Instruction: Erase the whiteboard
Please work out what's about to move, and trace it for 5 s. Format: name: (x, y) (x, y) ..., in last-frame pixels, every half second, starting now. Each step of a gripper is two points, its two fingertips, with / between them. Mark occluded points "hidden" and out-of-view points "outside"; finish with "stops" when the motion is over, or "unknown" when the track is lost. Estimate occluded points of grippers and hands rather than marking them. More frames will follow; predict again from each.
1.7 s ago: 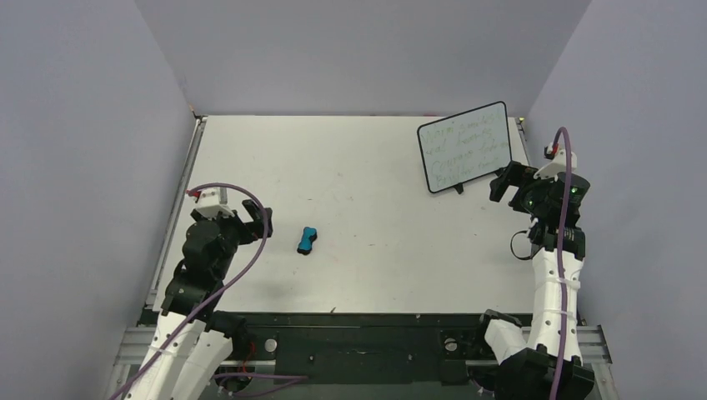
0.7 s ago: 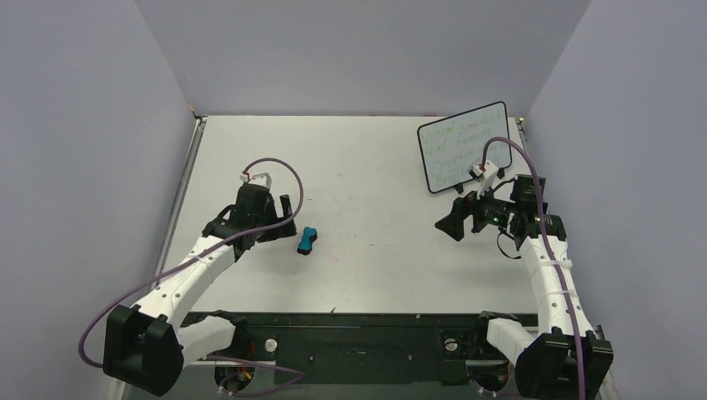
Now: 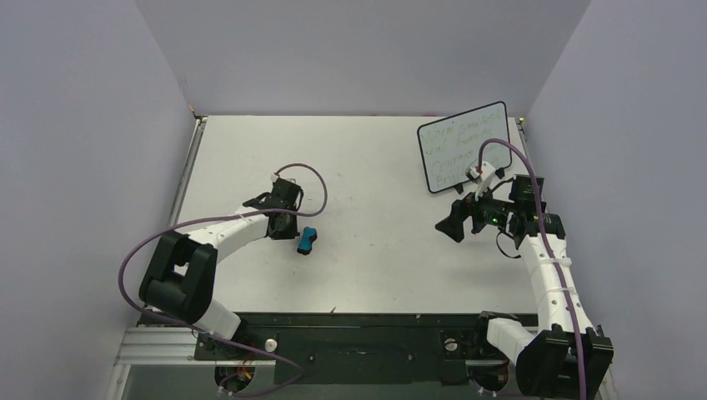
blue eraser: (307, 240) (324, 240) (342, 241) (356, 241) (357, 241) (360, 241) (388, 224) (456, 187) (466, 180) stops
robot's left gripper: (288, 236)/(289, 236) (336, 248)/(337, 248) (339, 251)/(340, 251) (291, 254)/(307, 249) (281, 255)/(297, 249) (277, 254)/(295, 247) (303, 240)/(321, 236) (385, 169)/(399, 167) (415, 169)/(425, 167) (427, 167)/(433, 165) (434, 172)/(438, 172)
robot's right gripper: (436, 225)/(456, 206) (435, 226)/(455, 207) (411, 246)/(426, 221) (362, 248)/(370, 220) (353, 252)/(361, 229) (354, 248)/(357, 242) (391, 220)/(393, 216) (453, 191)/(458, 189) (463, 184)/(468, 182) stops

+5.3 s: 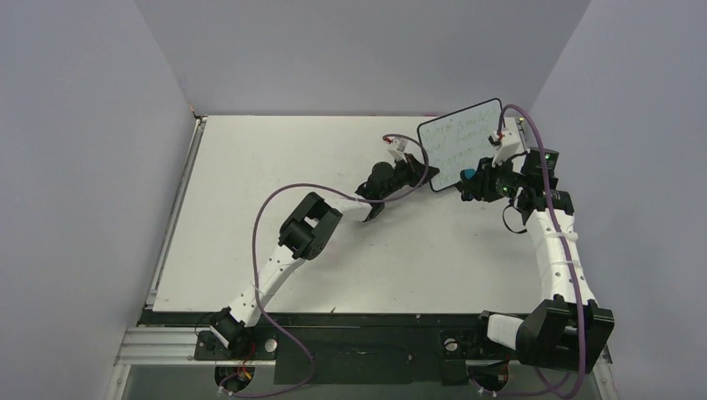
black-framed whiteboard: (462, 145) (461, 116) (402, 143) (391, 190) (385, 229) (401, 232) (404, 234) (407, 235) stops
blue eraser: (467, 180) (465, 180) (453, 186) (413, 199) (376, 211) (363, 211) (365, 212) (368, 213) (370, 215) (372, 223) (375, 223)
robot's left gripper: (436, 169)/(437, 169) (431, 143)/(432, 143) (376, 170)/(377, 170) (349, 232)/(350, 232) (354, 250)/(355, 251) (369, 252)/(370, 252) stops
robot's right gripper: (464, 185)/(469, 183) (461, 185)/(466, 183) (448, 191)/(452, 187) (412, 216)/(415, 210) (372, 217)/(374, 211) (363, 214)/(366, 208) (367, 218)/(370, 213) (369, 220)/(372, 214) (367, 219)/(370, 213) (370, 206)/(374, 201) (374, 227)/(376, 221)

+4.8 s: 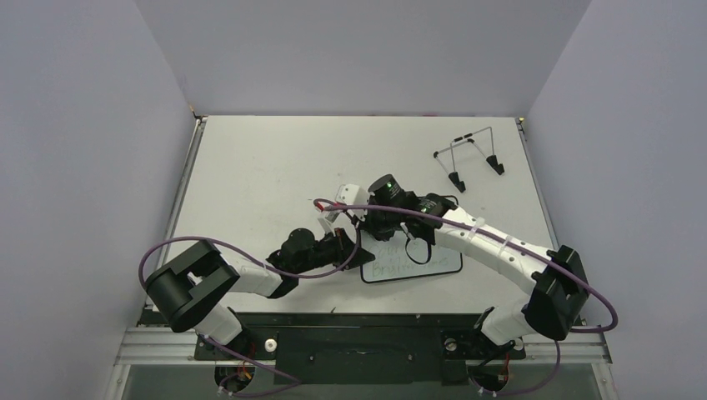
blue eraser: (372, 227) (378, 219) (376, 221) (375, 223) (376, 223) (375, 222) (383, 230) (386, 231) (386, 222) (392, 217) (392, 221)
robot's right gripper: (369, 230)/(371, 224) (376, 223)/(379, 217) (385, 209)/(388, 203) (371, 213)/(374, 207) (371, 228)/(373, 222) (373, 218)/(376, 212) (384, 233)/(386, 226) (386, 230)/(388, 224) (385, 220)/(387, 214) (388, 223)/(391, 217) (393, 217)/(395, 211)

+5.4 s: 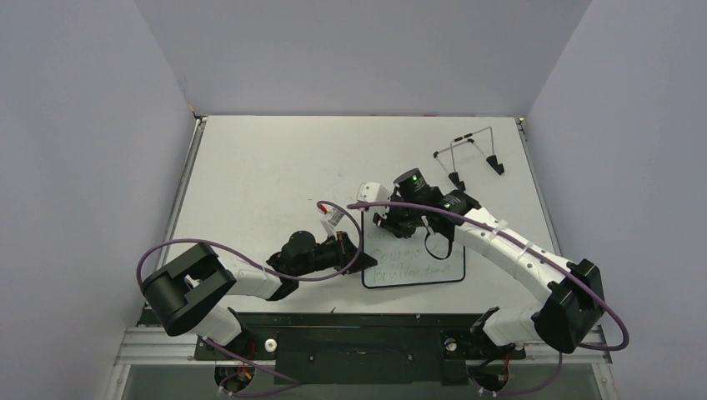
blue eraser: (390, 225) (395, 220) (401, 215) (394, 226) (397, 226) (403, 221) (402, 226) (403, 225) (406, 225) (411, 222) (414, 218)
robot's right gripper: (389, 227)/(391, 221) (390, 226)/(392, 220) (400, 213)/(403, 208) (400, 217)/(402, 211) (395, 229)/(397, 222) (396, 230)/(398, 224) (400, 225)/(402, 219) (405, 218)/(408, 213) (406, 224)/(408, 218) (407, 224)/(409, 218) (411, 218)/(414, 212)

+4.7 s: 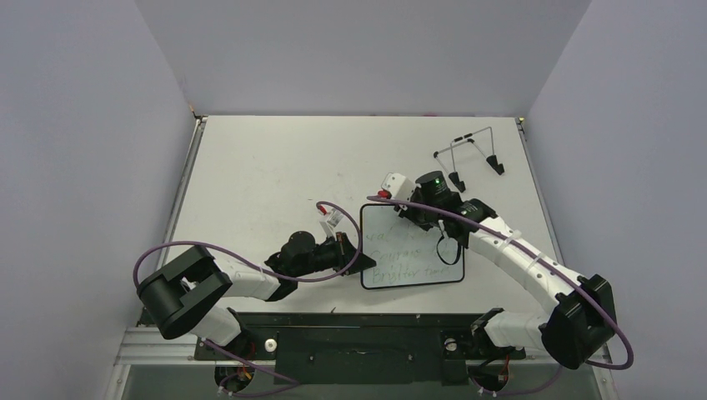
blue eraser: (414, 217) (414, 220) (414, 223) (412, 226) (411, 229) (409, 229) (409, 223) (413, 226) stops
robot's right gripper: (413, 215)/(416, 209) (405, 232)/(406, 226) (412, 222)/(415, 216) (414, 223)/(416, 217) (412, 225)/(414, 219) (406, 227)/(409, 221) (406, 224)/(409, 218) (411, 227)/(413, 221) (412, 224)/(415, 218) (407, 222)/(410, 216) (407, 229)/(409, 223)

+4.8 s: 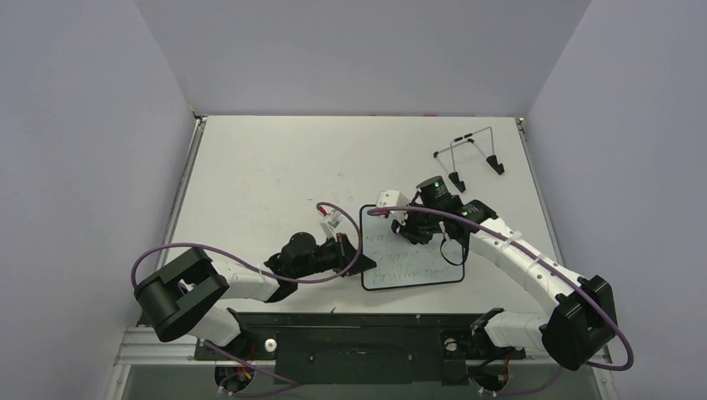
blue eraser: (410, 232) (418, 228) (422, 227) (422, 228) (423, 228) (425, 227) (427, 226) (429, 226) (429, 234) stops
robot's right gripper: (405, 234)/(406, 228) (413, 229)/(415, 223) (418, 230)/(420, 224) (420, 223)/(423, 218) (418, 232)/(420, 226) (419, 222)/(422, 217) (427, 225)/(430, 219) (422, 235)/(424, 229) (423, 237)/(424, 231) (428, 236)/(429, 229) (430, 230)/(432, 225)

